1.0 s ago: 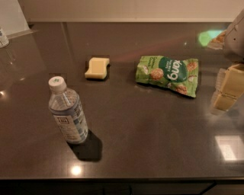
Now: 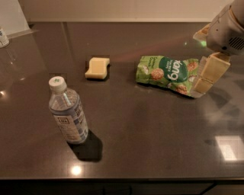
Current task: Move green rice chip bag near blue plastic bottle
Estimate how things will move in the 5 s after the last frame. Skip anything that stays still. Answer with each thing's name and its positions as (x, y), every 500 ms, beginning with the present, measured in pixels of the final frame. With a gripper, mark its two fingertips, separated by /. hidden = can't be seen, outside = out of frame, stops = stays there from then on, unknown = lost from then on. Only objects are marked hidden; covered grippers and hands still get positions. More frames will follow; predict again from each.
green rice chip bag: (168, 74) (168, 74) (168, 74) (168, 74) (168, 74) (168, 74) (168, 74) (165, 74) (161, 74) (154, 75) (149, 79)
robot gripper: (195, 96)/(194, 37) (180, 88)/(184, 37) (165, 80)/(173, 37) (164, 80)/(172, 41) (166, 84)/(173, 48) (167, 85)/(172, 55) (168, 82)/(170, 64) (166, 79)/(167, 68) (164, 77)/(165, 67) (158, 79)/(159, 68) (154, 83)/(155, 70)

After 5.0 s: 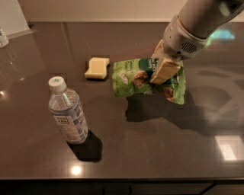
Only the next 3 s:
green rice chip bag: (149, 79) (148, 86) (144, 98) (139, 106) (137, 112) (135, 116) (133, 120)
robot gripper: (154, 83)/(155, 70) (153, 89)/(153, 76) (150, 102)/(150, 88) (145, 110)/(145, 96) (143, 118)/(140, 97) (142, 126)/(134, 95) (141, 133)/(129, 92)

